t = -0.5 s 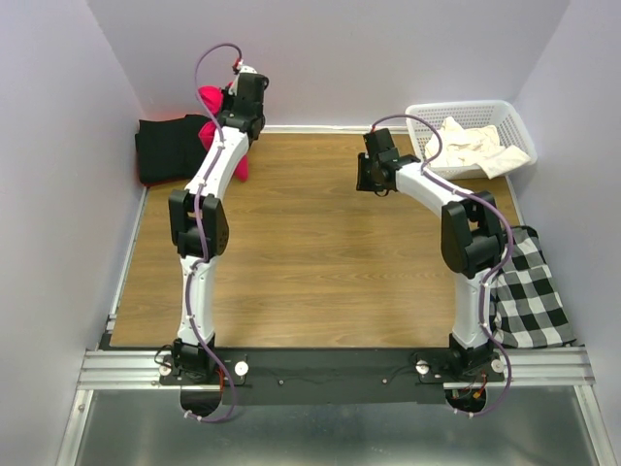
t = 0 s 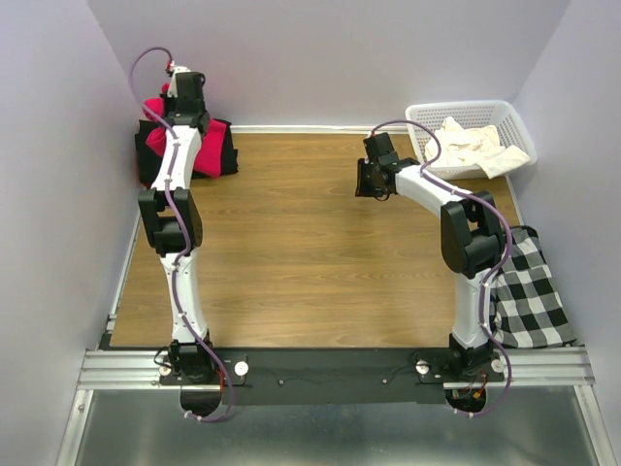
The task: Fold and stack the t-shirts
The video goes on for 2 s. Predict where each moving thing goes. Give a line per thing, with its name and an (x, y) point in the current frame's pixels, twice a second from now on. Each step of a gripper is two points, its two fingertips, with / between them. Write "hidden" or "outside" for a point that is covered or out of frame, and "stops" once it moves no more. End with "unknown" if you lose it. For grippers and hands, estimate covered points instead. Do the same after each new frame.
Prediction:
robot's left gripper: (162, 124)/(162, 124) (147, 137)/(169, 133) (149, 123)/(178, 117) (221, 132)/(252, 130) (237, 174)/(268, 175)
robot's right gripper: (357, 195)/(363, 195) (352, 196)/(358, 197) (355, 188)/(361, 189) (374, 169)/(386, 170) (395, 201)/(410, 203)

